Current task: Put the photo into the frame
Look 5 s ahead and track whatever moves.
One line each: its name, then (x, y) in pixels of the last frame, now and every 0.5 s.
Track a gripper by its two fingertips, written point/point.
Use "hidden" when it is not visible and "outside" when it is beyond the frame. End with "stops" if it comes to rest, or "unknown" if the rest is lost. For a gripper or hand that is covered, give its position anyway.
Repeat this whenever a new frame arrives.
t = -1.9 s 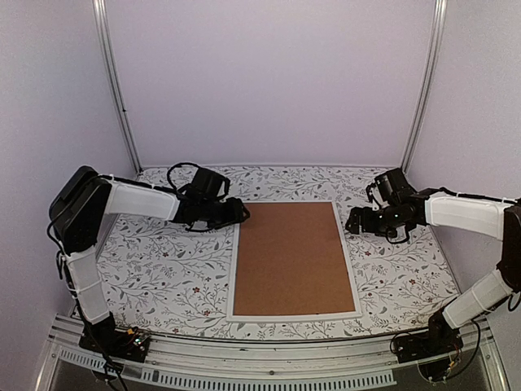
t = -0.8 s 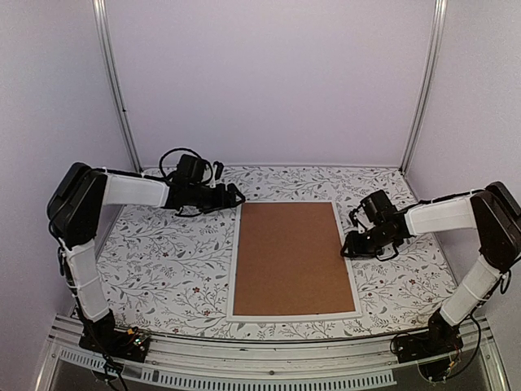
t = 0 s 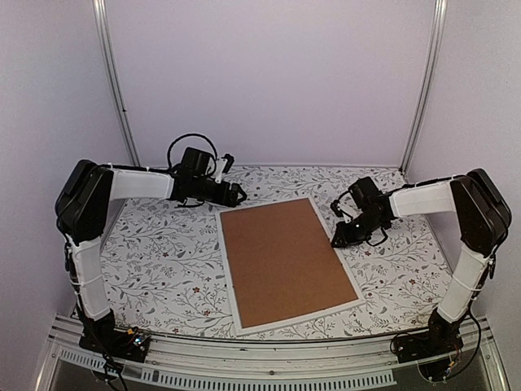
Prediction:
robot's left gripper: (226, 193)/(244, 197) (231, 202)/(248, 209) (235, 205)/(251, 212) (238, 207)/(252, 213) (240, 208)/(253, 214) (243, 212)/(254, 218) (237, 212)/(250, 218) (211, 208)/(230, 209) (207, 239)/(227, 238) (213, 245)/(231, 244) (222, 224)/(241, 224)
robot's right gripper: (333, 245)/(336, 244) (319, 232)/(329, 229) (317, 229)/(328, 226) (318, 230)/(328, 227) (321, 228)/(332, 226) (323, 234)/(334, 234) (323, 234)/(334, 234) (326, 240)/(338, 240) (328, 246)/(339, 248) (326, 258)/(338, 260) (326, 259)/(340, 261)

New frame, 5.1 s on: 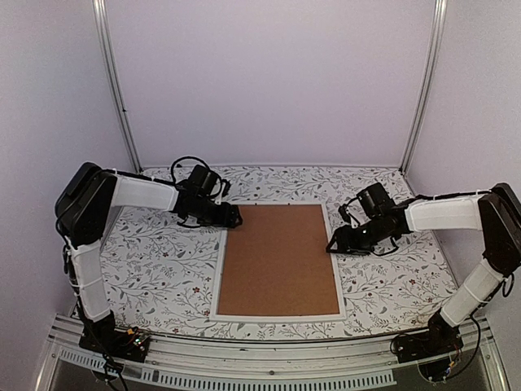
white picture frame with brown backing: (278, 258) (278, 258) (278, 258) (278, 258) (278, 258) (278, 258) (278, 258) (278, 259) (284, 262) (290, 266) (290, 266)
robot's left gripper: (220, 221)/(240, 222) (213, 218)/(231, 218) (217, 220)/(233, 219) (218, 220)/(234, 220) (222, 224)/(237, 224) (223, 227)/(238, 226) (224, 226)/(239, 226) (224, 226)/(240, 226) (227, 234)/(242, 233) (231, 240)/(246, 240) (231, 240)/(246, 240)
robot's right gripper: (328, 249)/(342, 251) (326, 216)/(340, 219) (326, 218)/(338, 220) (328, 218)/(339, 220) (325, 220)/(336, 221) (324, 220)/(335, 221) (320, 222)/(332, 223) (319, 216)/(332, 217) (329, 218)/(340, 218) (334, 222)/(346, 221) (336, 224)/(347, 223)

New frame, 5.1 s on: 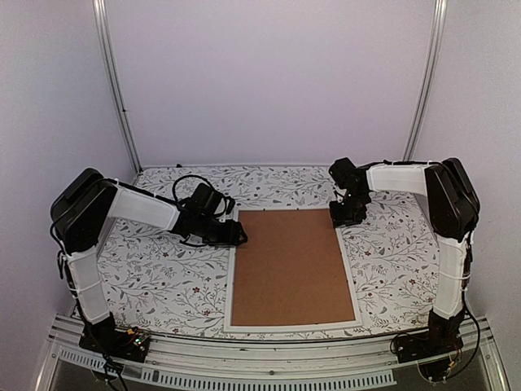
robot's right gripper: (335, 225)/(347, 224) (335, 226)/(346, 225) (333, 228)/(344, 227) (327, 227)/(338, 229) (334, 215)/(347, 216) (340, 217)/(353, 216) (337, 226)/(349, 224) (335, 227)/(348, 224) (335, 227)/(348, 224) (334, 228)/(347, 225) (329, 228)/(342, 224)

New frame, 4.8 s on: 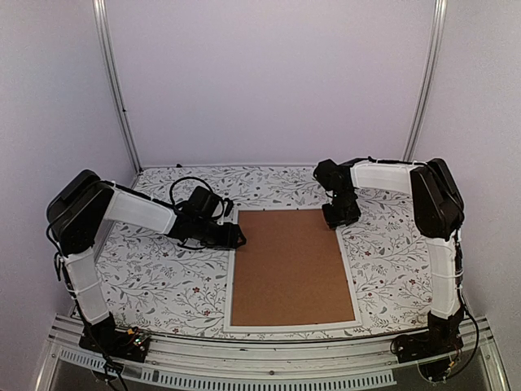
robot's left gripper: (229, 242)/(245, 242) (226, 241)/(243, 241) (222, 238)/(240, 238) (220, 226)/(236, 227) (215, 222)/(232, 223) (213, 223)/(233, 225) (212, 224)/(234, 226) (213, 222)/(235, 225) (215, 223)/(238, 226) (215, 223)/(238, 226) (212, 220)/(236, 225)
robot's right gripper: (332, 229)/(345, 226) (327, 220)/(340, 218) (333, 233)/(345, 232) (333, 238)/(343, 238) stops

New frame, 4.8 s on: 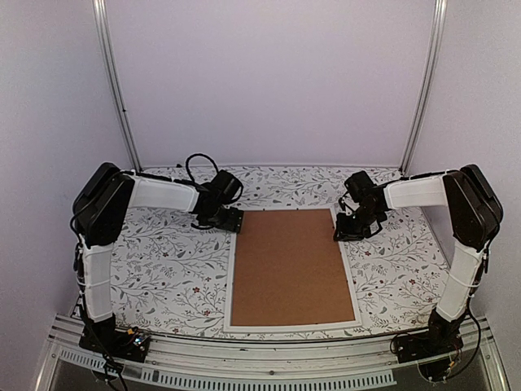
robot's left gripper: (214, 221)/(238, 226) (209, 215)/(234, 220) (207, 242)/(232, 247) (208, 247)/(232, 251) (206, 248)/(230, 252) (207, 250)/(231, 254) (209, 250)/(233, 255) (217, 251)/(242, 256) (201, 257)/(227, 263) (198, 274)/(227, 281) (199, 277)/(230, 285)

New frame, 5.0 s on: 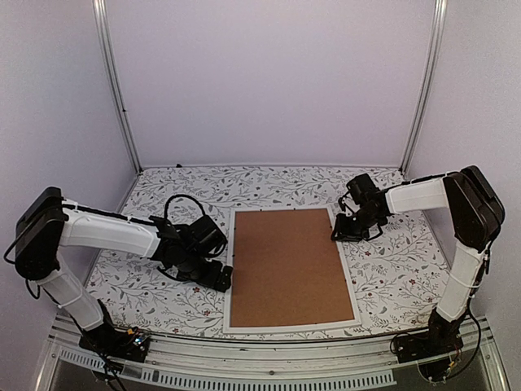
robot's left gripper: (199, 278)/(229, 286) (200, 276)/(230, 284) (199, 272)/(229, 280) (200, 274)/(230, 283) (203, 275)/(233, 284) (215, 277)/(246, 287) (212, 258)/(239, 263) (216, 246)/(230, 247) (225, 241)/(235, 242) stops
robot's right gripper: (331, 239)/(339, 240) (331, 239)/(339, 240) (331, 239)/(339, 240) (331, 239)/(339, 240) (331, 239)/(339, 240) (331, 239)/(338, 240) (331, 239)/(342, 240) (337, 235)/(349, 236) (344, 249)/(356, 250) (345, 250)/(355, 251) (340, 252)/(351, 253)

